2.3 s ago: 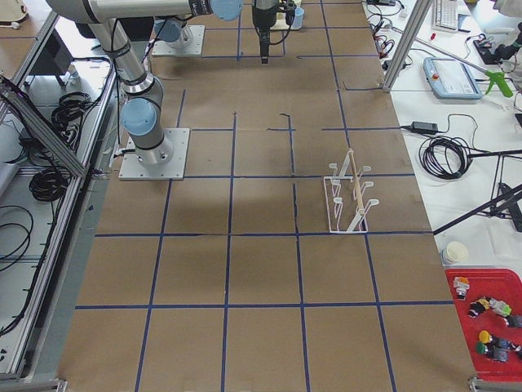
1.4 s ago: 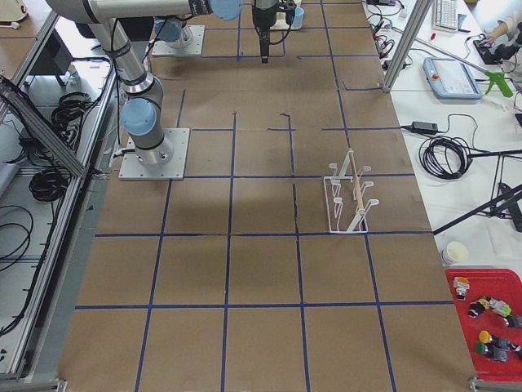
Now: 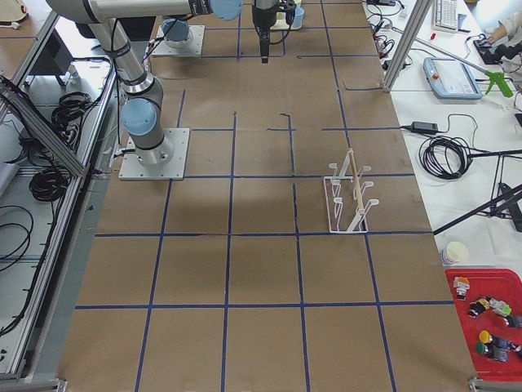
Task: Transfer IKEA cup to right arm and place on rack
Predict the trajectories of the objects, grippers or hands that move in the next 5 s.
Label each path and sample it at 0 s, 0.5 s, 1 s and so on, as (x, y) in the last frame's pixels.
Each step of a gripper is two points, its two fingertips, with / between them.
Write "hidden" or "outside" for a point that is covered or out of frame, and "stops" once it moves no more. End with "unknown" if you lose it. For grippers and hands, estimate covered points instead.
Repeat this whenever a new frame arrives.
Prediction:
robot's left gripper: outside outside outside (297, 5)/(298, 13) (296, 11)/(297, 20) (295, 15)/(296, 24) (295, 17)/(296, 25) (295, 21)/(296, 23) (297, 19)/(297, 20) (298, 14)/(298, 14) (299, 3)/(299, 3)

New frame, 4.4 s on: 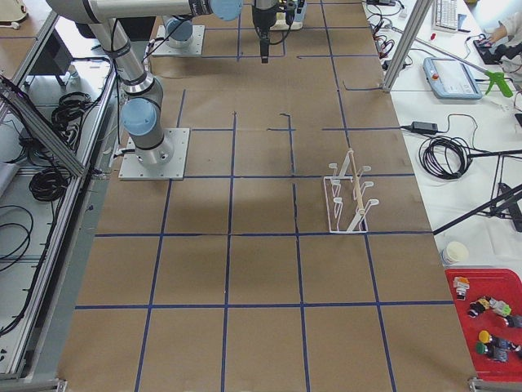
light blue cup: (299, 11) hidden hidden hidden hidden (320, 6) (318, 7) (317, 8) (313, 15) (308, 21) (306, 22)
robot's left gripper: (298, 15)/(298, 15) (299, 5)/(299, 5) outside outside (312, 1)/(312, 1) (321, 9)/(321, 9) (321, 9)/(320, 9) (312, 8)/(311, 8) (303, 15)/(303, 15) (300, 25)/(299, 25) (297, 26)/(297, 26)
robot's right gripper: (265, 47)/(265, 63) (267, 45)/(267, 62) (273, 40)/(274, 60) (283, 31)/(279, 54) (287, 32)/(280, 54) (290, 21)/(284, 45) (293, 11)/(287, 36) (297, 6)/(292, 31) (300, 11)/(297, 34) (307, 20)/(303, 42) (314, 26)/(309, 47)

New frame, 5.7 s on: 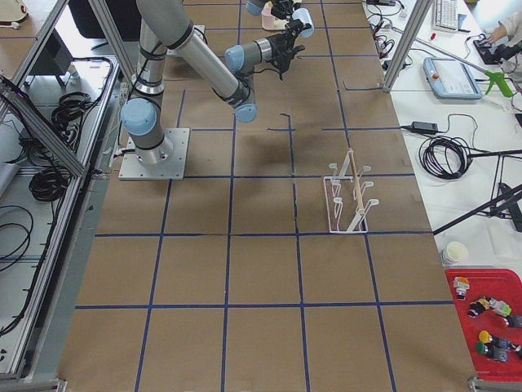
light blue cup: (303, 23) (303, 23) (303, 23) (303, 23) (303, 23) (303, 22) (303, 22) (305, 22) (312, 24) (319, 27) (328, 32)
robot's left gripper: (295, 25)/(294, 25) (294, 25)/(294, 25) (294, 25)/(294, 25) (294, 25)/(294, 25) (294, 25)/(294, 25) (294, 24)/(294, 24) (294, 24)/(294, 24) (296, 23)/(293, 23) (304, 17)/(286, 18) (310, 7)/(293, 7) (321, 0)/(310, 0)
robot's right gripper: (310, 27)/(304, 47) (310, 26)/(304, 44) (310, 17)/(304, 36) (313, 19)/(306, 37) (312, 17)/(305, 36) (312, 16)/(305, 34) (312, 17)/(307, 32) (312, 17)/(308, 31) (313, 17)/(308, 30) (318, 13)/(315, 28) (335, 21)/(336, 39)

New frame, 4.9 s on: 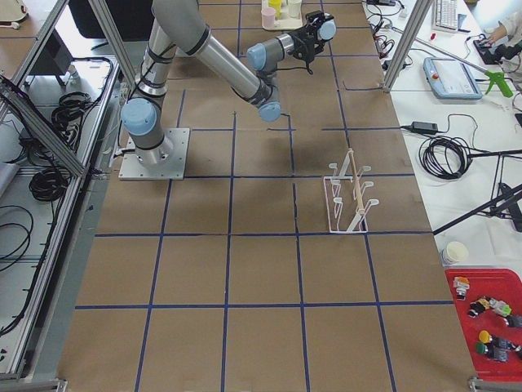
light blue cup: (325, 29) (335, 42) (347, 62) (365, 99) (378, 124) (383, 141) (380, 148) (376, 155) (372, 159) (369, 164) (366, 169)
robot's left gripper: (318, 1)/(305, 1) outside/(320, 1) outside outside/(321, 3) outside/(308, 1) outside stops
robot's right gripper: (331, 18)/(330, 35) (343, 33)/(346, 52) (355, 57)/(362, 74) (369, 88)/(375, 104) (385, 109)/(392, 125) (390, 137)/(396, 153) (386, 143)/(391, 159) (382, 149)/(387, 166) (378, 153)/(382, 170) (375, 150)/(380, 172) (375, 149)/(380, 172)

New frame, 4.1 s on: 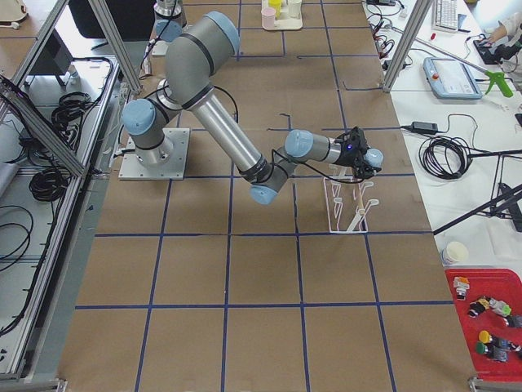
light blue cup: (371, 160) (368, 165) (365, 171) stops
robot's left gripper: outside outside outside outside outside outside outside/(271, 1) (270, 5)/(271, 13) (269, 12)/(270, 20) (265, 18)/(266, 26) (267, 19)/(267, 26)
robot's right gripper: (378, 153)/(381, 170) (375, 149)/(380, 173) (375, 149)/(380, 172) (378, 129)/(384, 153) (378, 86)/(387, 107) (361, 45)/(375, 62) (345, 26)/(358, 43) (344, 16)/(351, 39) (342, 8)/(344, 32) (340, 4)/(341, 28) (338, 2)/(340, 26)

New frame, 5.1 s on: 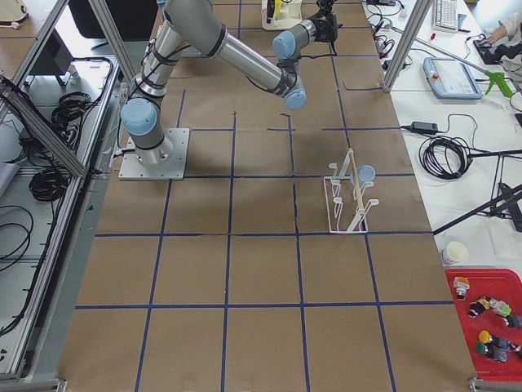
pink cup: (268, 17) (270, 14) (271, 10) hidden hidden hidden hidden hidden (330, 9) (320, 12) (310, 15)
robot's left gripper: (267, 20)/(268, 25) (268, 21)/(268, 22) (272, 13)/(272, 13) outside outside outside outside (327, 3)/(327, 3) (322, 13)/(321, 13) (313, 22)/(312, 22) (301, 21)/(300, 21)
robot's right gripper: (338, 1)/(340, 25) outside/(340, 23) outside/(340, 22) outside/(340, 22) outside/(339, 20) outside/(337, 20) outside/(334, 21) (335, 7)/(331, 28) (333, 19)/(326, 39) (331, 24)/(323, 43) (331, 26)/(324, 45)

